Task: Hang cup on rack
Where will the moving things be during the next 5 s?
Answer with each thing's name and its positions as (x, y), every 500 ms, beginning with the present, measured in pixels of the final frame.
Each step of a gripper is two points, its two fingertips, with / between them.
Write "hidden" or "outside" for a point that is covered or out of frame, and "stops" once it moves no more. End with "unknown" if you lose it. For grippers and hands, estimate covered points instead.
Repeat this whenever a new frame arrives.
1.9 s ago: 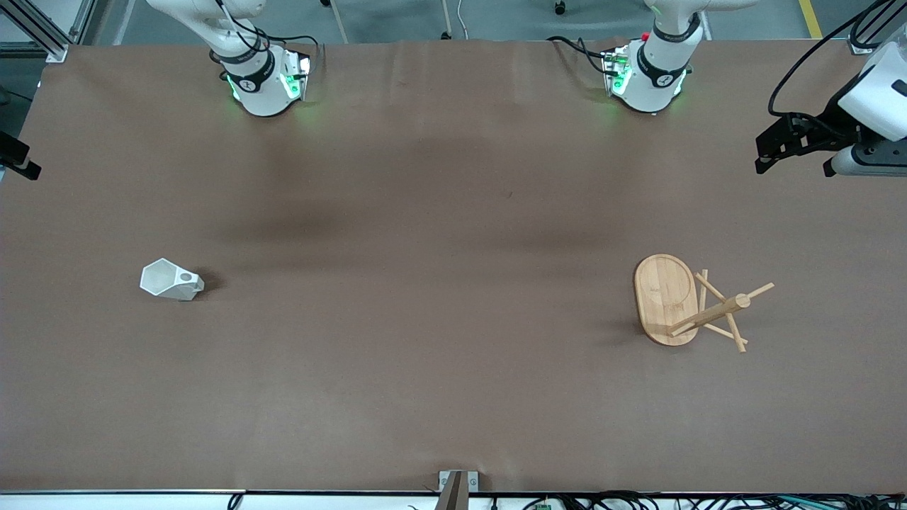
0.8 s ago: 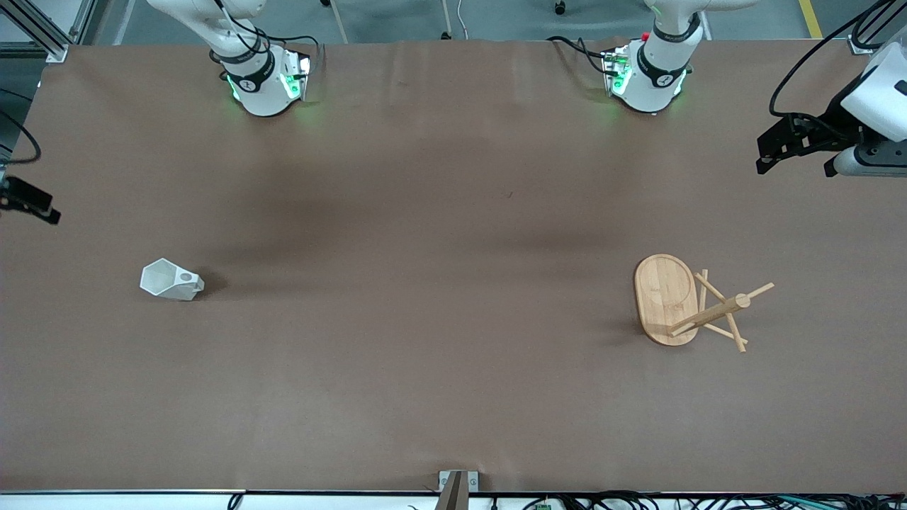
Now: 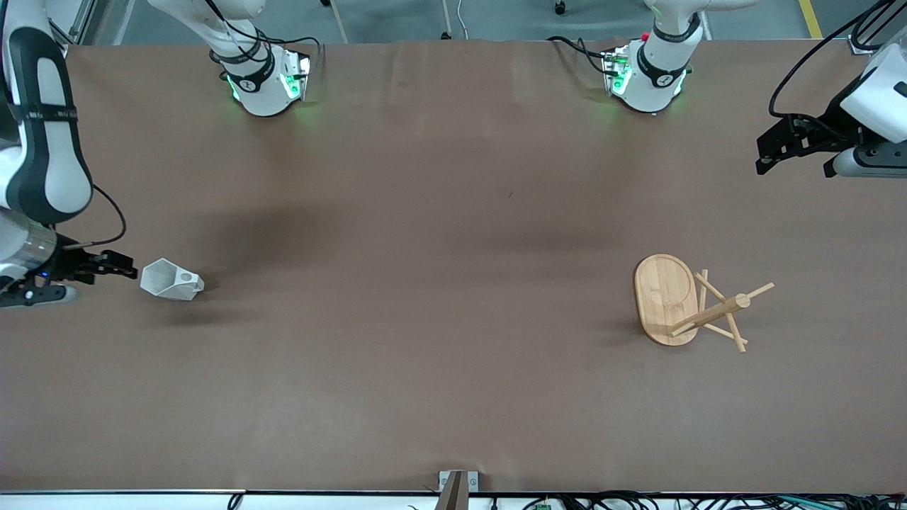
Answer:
white faceted cup: (172, 281) (172, 281) (173, 280) (175, 279) (191, 275) (276, 277) (362, 257) (418, 229) (451, 195) (455, 175) (460, 166)
robot's left gripper: (761, 170)/(823, 172) (760, 170)/(822, 173) (760, 170)/(822, 173) (760, 170)/(822, 173) (759, 170)/(821, 173) (734, 164)/(792, 174) (631, 138)/(684, 164) (534, 123)/(579, 158) (488, 137)/(521, 178) (479, 135)/(504, 179) (466, 141)/(489, 186)
robot's right gripper: (92, 279)/(132, 274) (120, 285)/(154, 277) (141, 284)/(157, 280) (150, 284)/(152, 283) (167, 282)/(169, 281) (256, 283)/(257, 282) (351, 265)/(352, 264) (407, 240)/(408, 239) (436, 207)/(437, 206) (438, 193)/(439, 192) (449, 181)/(450, 180)

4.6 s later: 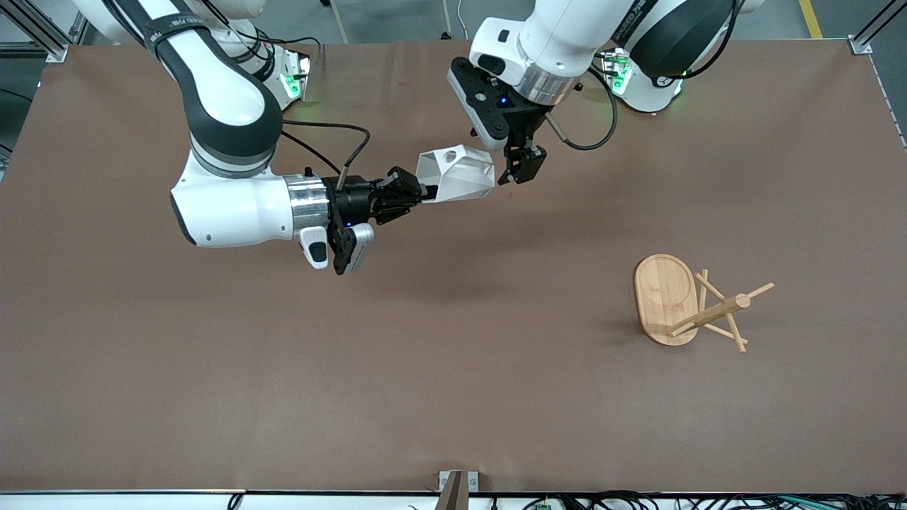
white faceted cup: (455, 174) (460, 165) (462, 163) (482, 184) (505, 207) (544, 234) (603, 257) (637, 258) (635, 247) (641, 250) (654, 257)
robot's left gripper: (477, 135)/(502, 180) (465, 142)/(488, 186) (472, 148)/(487, 184) (476, 156)/(491, 189) (496, 177)/(520, 209) (540, 211)/(574, 237) (586, 231)/(624, 247) (623, 228)/(661, 239) (619, 222)/(653, 232) (629, 226)/(661, 238) (642, 233)/(673, 247)
robot's right gripper: (439, 192)/(440, 191) (449, 182)/(450, 181) (450, 182)/(451, 180) (447, 187)/(459, 164) (399, 228)/(421, 197) (288, 291)/(319, 270) (134, 302)/(180, 287) (23, 242)/(81, 233) (12, 191)/(74, 186) (4, 193)/(66, 190) (0, 197)/(62, 195)

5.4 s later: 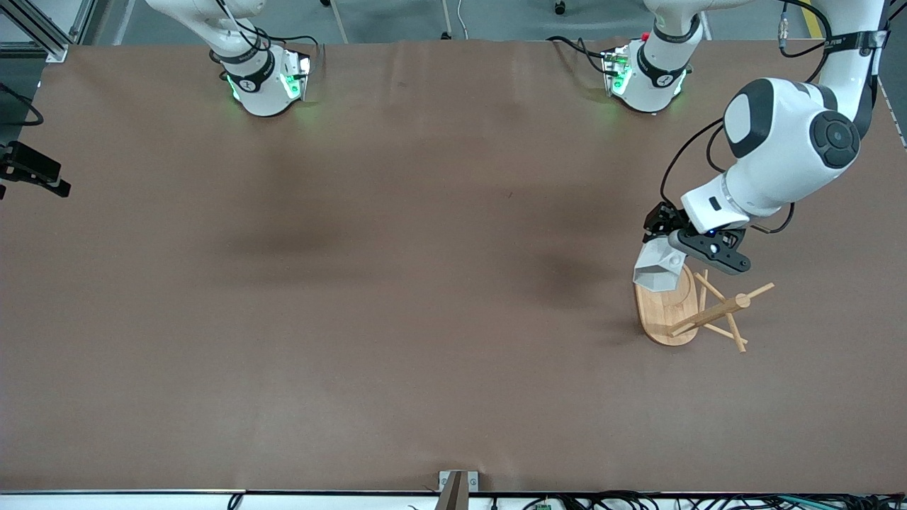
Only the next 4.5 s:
white faceted cup: (659, 265) (666, 275) (673, 281) (679, 286) (685, 292) (690, 297) (694, 303) stops
robot's left gripper: (647, 240)/(677, 255) (653, 250)/(683, 265) (657, 257)/(687, 273) (665, 260)/(695, 276) (676, 266)/(705, 283) (679, 267)/(720, 288) (702, 236)/(750, 249) (752, 183)/(811, 193) (771, 166)/(831, 172) (743, 160)/(802, 167)

